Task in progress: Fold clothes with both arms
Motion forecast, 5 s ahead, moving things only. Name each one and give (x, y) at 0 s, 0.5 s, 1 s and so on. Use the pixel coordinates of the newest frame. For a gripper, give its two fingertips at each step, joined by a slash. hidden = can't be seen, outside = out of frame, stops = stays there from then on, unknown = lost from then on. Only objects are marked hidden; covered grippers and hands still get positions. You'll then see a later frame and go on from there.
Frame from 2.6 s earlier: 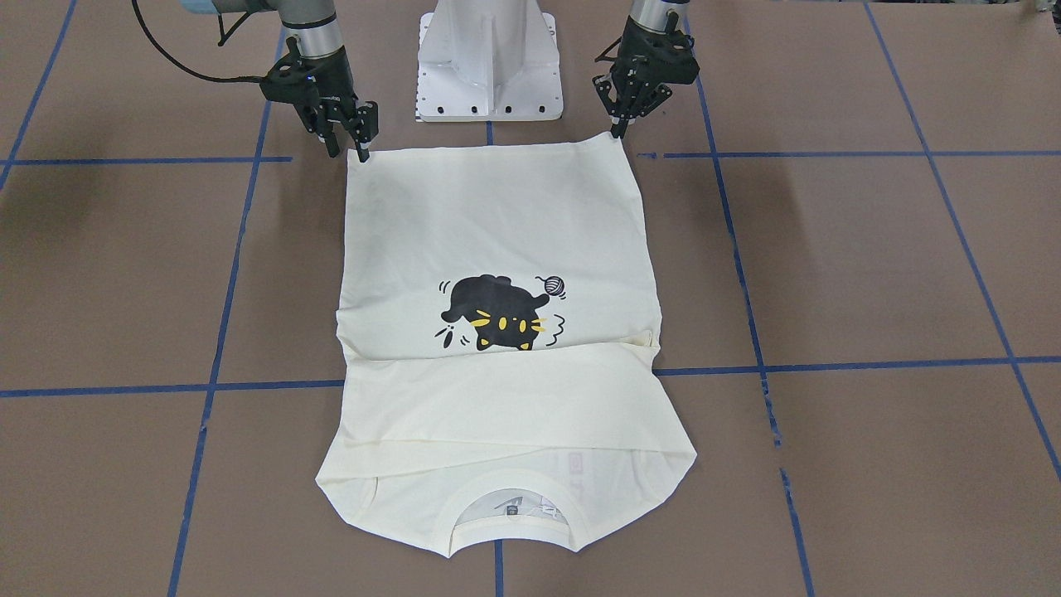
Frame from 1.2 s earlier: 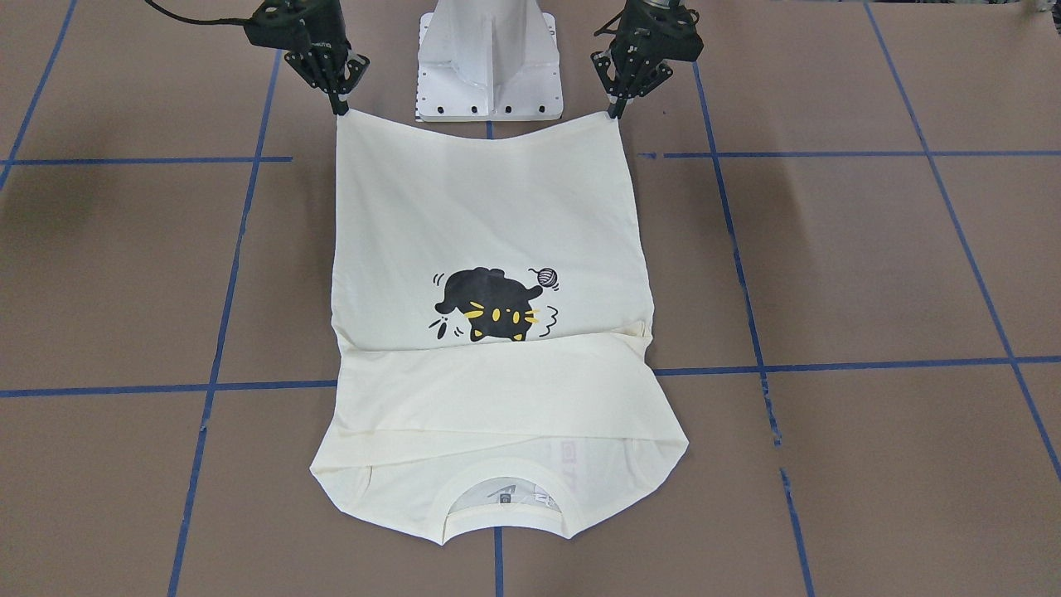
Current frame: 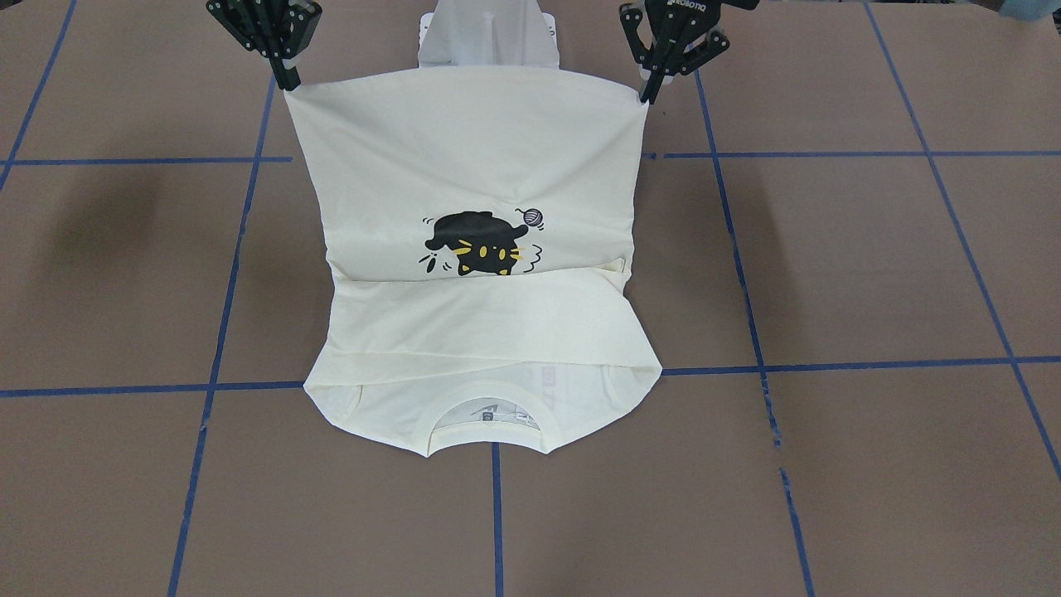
white T-shirt with cat print: (479, 257) (483, 299) (486, 337) stops
robot's left gripper: (647, 103)/(645, 103) (676, 217)/(674, 216) (670, 328)/(669, 327) (665, 385)/(664, 384) (665, 387)/(661, 386) (686, 344)/(628, 333) (676, 268)/(623, 254) (655, 249)/(625, 242) (643, 241)/(615, 234) (638, 242)/(615, 236) (630, 245)/(611, 240)
robot's right gripper: (293, 89)/(291, 89) (274, 213)/(273, 213) (283, 317)/(282, 316) (297, 360)/(296, 359) (309, 372)/(295, 366) (321, 371)/(263, 357) (321, 366)/(254, 352) stops

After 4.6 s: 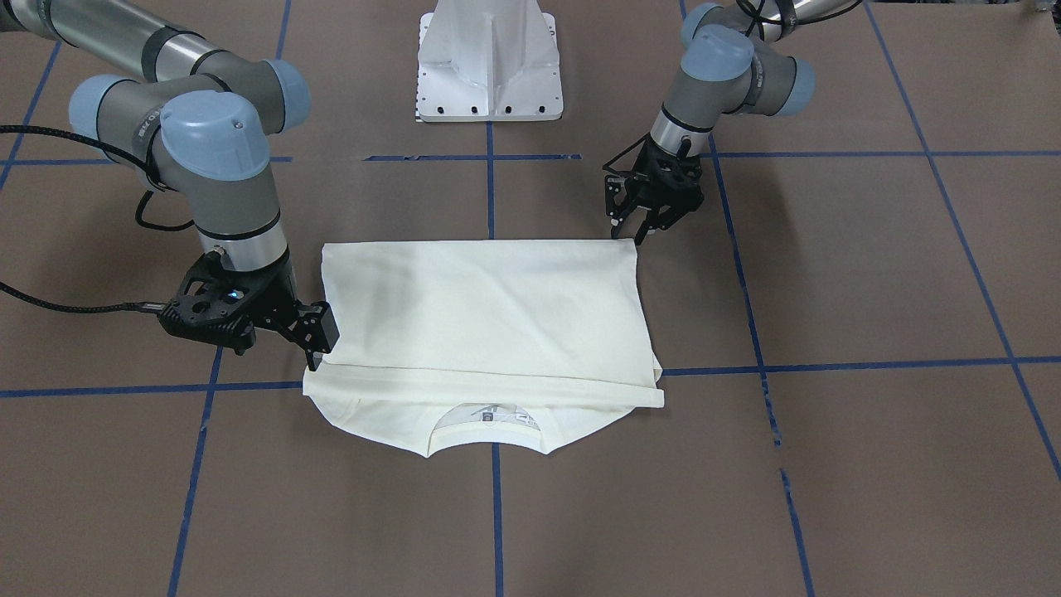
white T-shirt with cat print: (484, 337) (492, 340) (500, 343) (525, 361) (565, 390) (604, 419) (612, 425) (612, 425) (612, 425) (612, 425) (591, 410)
robot's left gripper: (636, 243)/(613, 237) (628, 245)/(613, 241) (631, 250)/(630, 250) (730, 327)/(728, 327) (764, 458)/(763, 458) (776, 525)/(764, 523) (785, 506)/(723, 487) (787, 481)/(718, 456) stops
robot's right gripper: (314, 365)/(247, 351) (314, 365)/(247, 351) (314, 365)/(247, 351) (318, 361)/(252, 347) (331, 346)/(263, 334) (354, 325)/(289, 314) (420, 316)/(362, 302) (487, 348)/(445, 332) (500, 344)/(469, 331) (504, 338)/(473, 327) (497, 335)/(479, 328)

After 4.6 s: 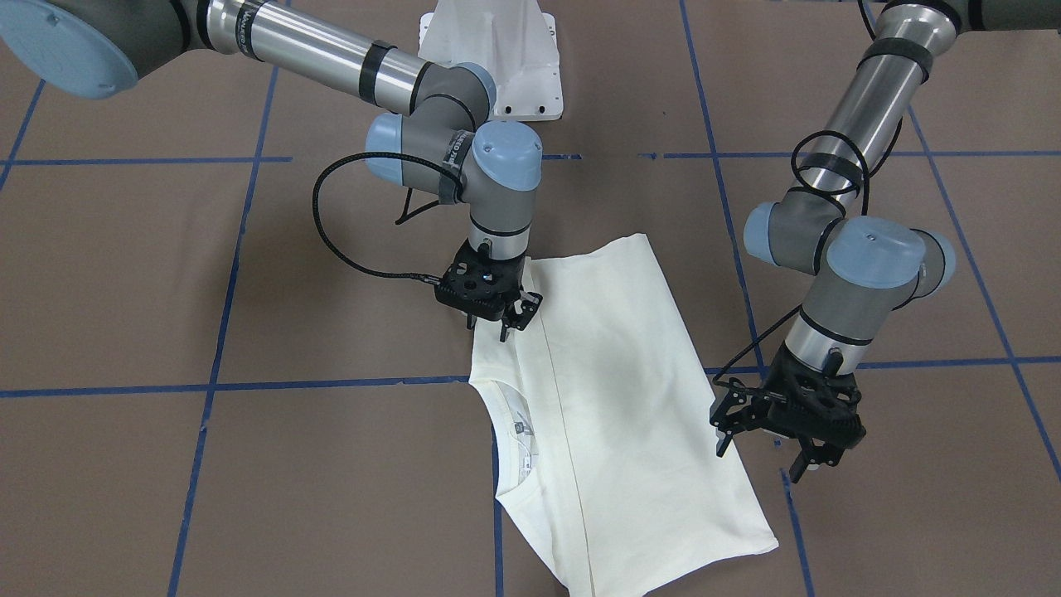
white T-shirt with cat print: (612, 425) (582, 404) (552, 383) (525, 363) (509, 347) stops
robot's left gripper: (789, 478)/(721, 454) (789, 478)/(721, 453) (786, 477)/(718, 452) (781, 476)/(713, 450) (777, 460)/(710, 433) (801, 342)/(733, 317) (828, 271)/(759, 248) stops
robot's right gripper: (503, 338)/(472, 326) (491, 332)/(487, 331) (464, 317)/(462, 316) (422, 252)/(420, 251) (421, 234)/(403, 232) (438, 201)/(384, 200) (458, 195)/(408, 201) (460, 198)/(425, 208) (468, 184)/(435, 196) (460, 189)/(445, 195) (452, 195)/(451, 195)

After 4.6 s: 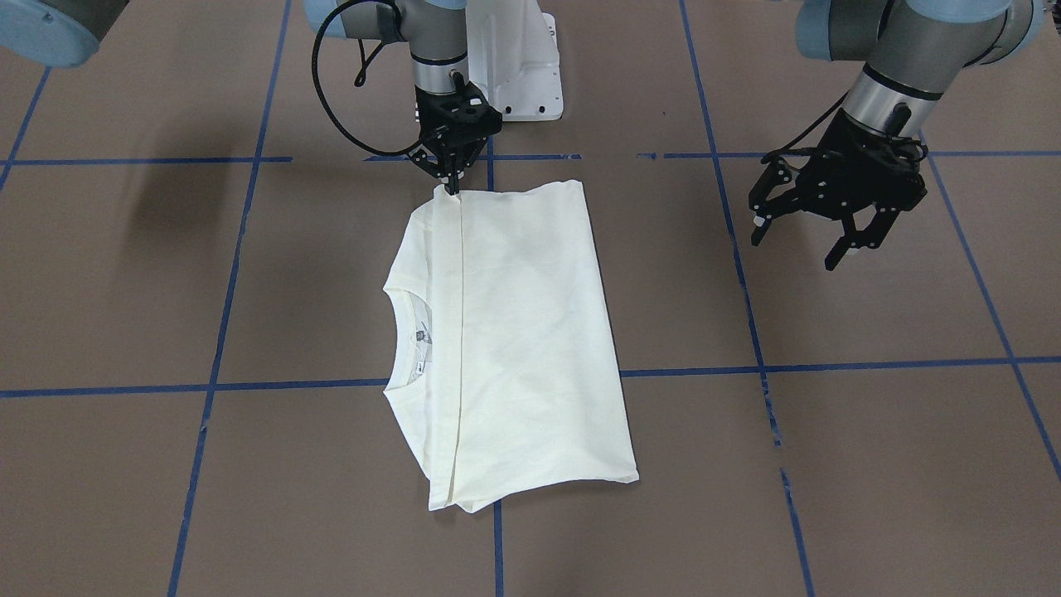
robot's left gripper: (825, 267)/(756, 244) (824, 267)/(755, 244) (821, 268)/(753, 245) (821, 269)/(753, 246) (803, 256)/(736, 235) (717, 201)/(659, 184) (630, 166)/(586, 161) (573, 164)/(550, 168) (569, 174)/(546, 179) stops
robot's right gripper: (454, 192)/(450, 194) (448, 198)/(448, 198) (396, 198)/(396, 199) (396, 185)/(386, 186) (431, 177)/(380, 185) (416, 182)/(361, 192) (387, 182)/(335, 188) (382, 186)/(330, 190) stops

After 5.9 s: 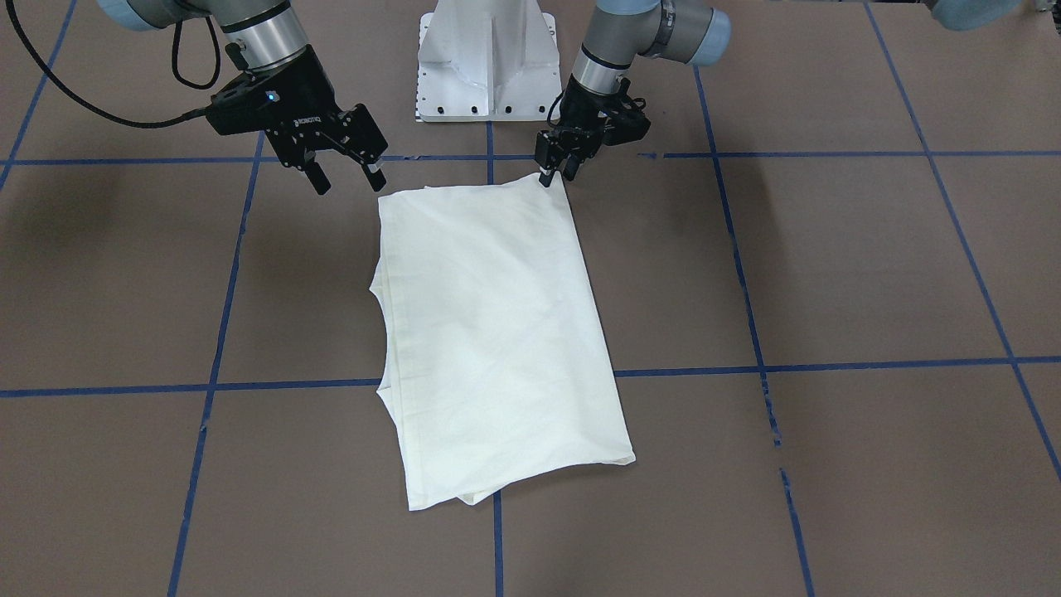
robot's left gripper: (566, 180)/(544, 186) (565, 181)/(543, 186) (558, 182)/(536, 187) (547, 185)/(545, 186) stops
robot's right gripper: (380, 190)/(329, 193) (380, 190)/(329, 193) (380, 190)/(329, 193) (380, 194)/(330, 195) (388, 201)/(342, 192) (415, 222)/(375, 207) (421, 225)/(382, 209) (420, 222)/(382, 204) (418, 220)/(387, 205) (421, 222)/(394, 208) (420, 221)/(404, 213)

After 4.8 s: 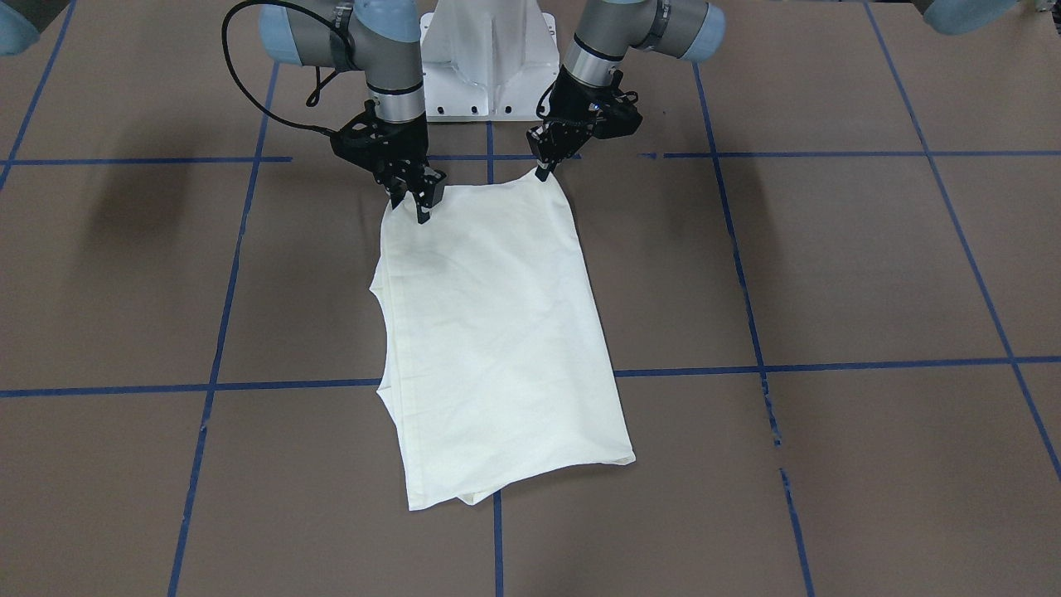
white T-shirt with cat print: (496, 338) (496, 338) (494, 315) (491, 249) (490, 225) (493, 255) (494, 278) (493, 295) (493, 312) stops
robot's left gripper: (542, 180)/(541, 180) (542, 180)/(541, 180) (540, 171)/(538, 171) (549, 90)/(548, 90) (563, 71)/(561, 71) (568, 143)/(566, 143) (576, 223)/(574, 224) (572, 265)/(571, 265) (574, 272)/(572, 272) (575, 271)/(571, 271) (599, 249)/(555, 249)
robot's right gripper: (423, 222)/(399, 210) (415, 218)/(410, 216) (417, 212)/(415, 211) (416, 134)/(414, 133) (404, 108)/(402, 107) (410, 180)/(408, 180) (423, 254)/(421, 253) (423, 315)/(421, 314) (432, 335)/(430, 334) (440, 357)/(435, 354) (472, 357)/(424, 344)

